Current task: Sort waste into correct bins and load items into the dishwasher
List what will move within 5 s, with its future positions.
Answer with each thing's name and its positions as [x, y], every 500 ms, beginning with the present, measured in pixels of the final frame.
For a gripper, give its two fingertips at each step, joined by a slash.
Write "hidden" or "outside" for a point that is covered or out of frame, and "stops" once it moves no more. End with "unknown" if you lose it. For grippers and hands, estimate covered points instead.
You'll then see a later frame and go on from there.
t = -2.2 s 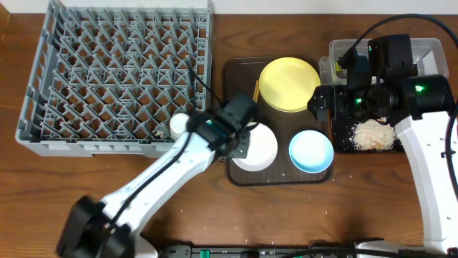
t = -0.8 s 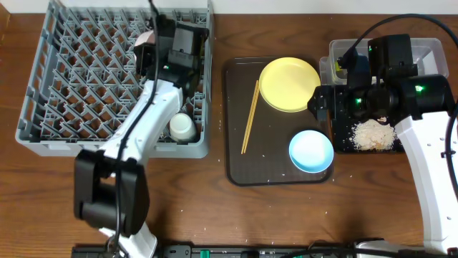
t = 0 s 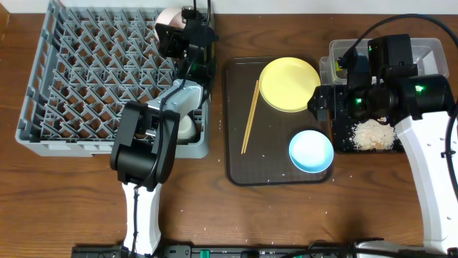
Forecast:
pale pink bowl: [170, 25] [182, 29] [188, 37] [191, 42] [191, 46] stops
light blue bowl: [311, 151] [311, 151] [311, 151] [311, 151] [311, 151] [311, 151] [311, 151] [310, 152] [306, 155] [266, 128] [204, 80]
left gripper: [158, 31]/[162, 24] [167, 32]/[171, 25] [177, 38]/[179, 31] [179, 45]/[182, 37] [219, 83]/[212, 81] [257, 124]/[242, 125] [277, 142]/[263, 143] [292, 154]/[281, 155] [294, 158]/[284, 158] [256, 129]/[246, 129] [195, 83]/[186, 80]
right gripper: [319, 119]/[311, 106] [319, 119]/[311, 106] [319, 119]/[311, 106] [319, 119]/[311, 106] [319, 119]/[311, 106] [319, 117]/[310, 104] [352, 113]/[346, 100] [396, 124]/[393, 108] [411, 133]/[409, 115] stops

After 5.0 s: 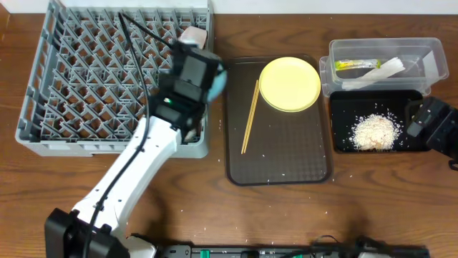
light blue bowl: [204, 80] [163, 64] [170, 73] [165, 73] [173, 78] [181, 86] [183, 92] stops
left gripper: [195, 83]/[186, 80] [150, 69]/[153, 63] [157, 76]/[160, 70] [152, 76]/[156, 70] [161, 81]/[163, 74] [169, 87]/[169, 77] [177, 90]/[176, 77] [222, 117]/[207, 112] [260, 119]/[244, 119] [275, 102]/[260, 107] [277, 99]/[262, 106]

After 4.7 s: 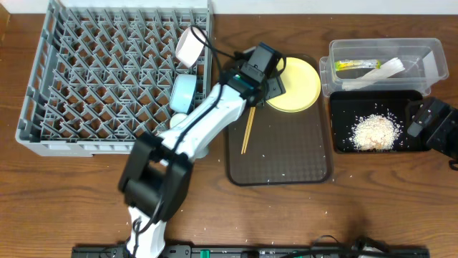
yellow plate: [289, 85] [286, 90] [283, 95] [280, 102] [285, 98] [290, 95] [291, 93] [280, 92] [266, 77] [233, 43] [171, 31]
wooden chopstick: [251, 117] [244, 116] [236, 116] [232, 115] stops
wooden chopstick: [249, 117] [241, 116] [233, 116] [229, 115] stops
left gripper: [279, 95]/[265, 102] [275, 103]/[261, 109] [271, 110]/[256, 117] [269, 115]/[253, 123] [273, 109]/[258, 117] [274, 106]/[259, 115] [269, 105]/[257, 113] [254, 100]/[248, 107] [236, 88]/[231, 95] [204, 64]/[199, 70] [161, 52]/[155, 56]

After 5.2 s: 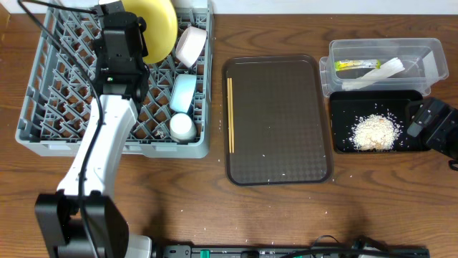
yellow plate: [147, 27] [142, 36] [133, 46] [126, 52] [126, 52] [126, 52] [126, 52] [126, 52] [129, 45] [134, 39] [140, 37]
left gripper: [143, 47]/[137, 50] [147, 53]/[140, 56] [152, 56]/[145, 58] [160, 53]/[150, 54] [168, 46]/[153, 48] [169, 49]/[154, 50] [171, 51]/[156, 52] [171, 54]/[156, 54] [171, 62]/[156, 62] [173, 68]/[158, 67] [177, 69]/[163, 68]

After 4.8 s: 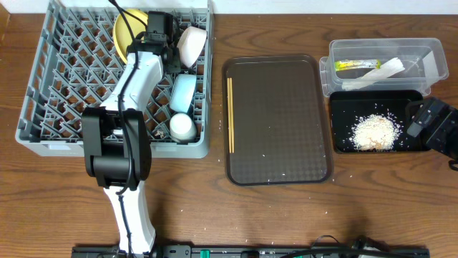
yellow plate: [137, 38] [144, 36] [152, 35] stops
left gripper: [174, 70]/[160, 68] [182, 69]/[168, 68] [190, 69]/[176, 67] [230, 92]/[216, 91] [253, 106]/[238, 105] stops

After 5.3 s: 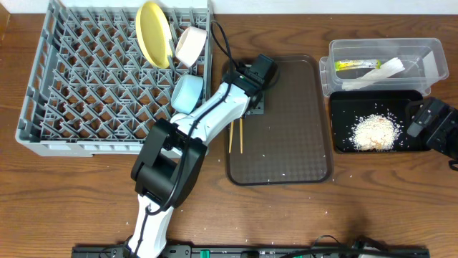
wooden chopstick: [240, 116] [240, 116] [243, 117] [236, 110] [206, 92] [161, 85] [159, 91] stops
left gripper: [255, 113]/[240, 112] [253, 115]/[240, 114] [252, 117]/[242, 117] [240, 111]/[234, 111] [211, 94]/[204, 93] [165, 81]/[159, 81] [166, 78]/[156, 78] [223, 96]/[210, 95] [254, 115]/[240, 113] [244, 110]/[230, 110] [244, 110]/[230, 110]

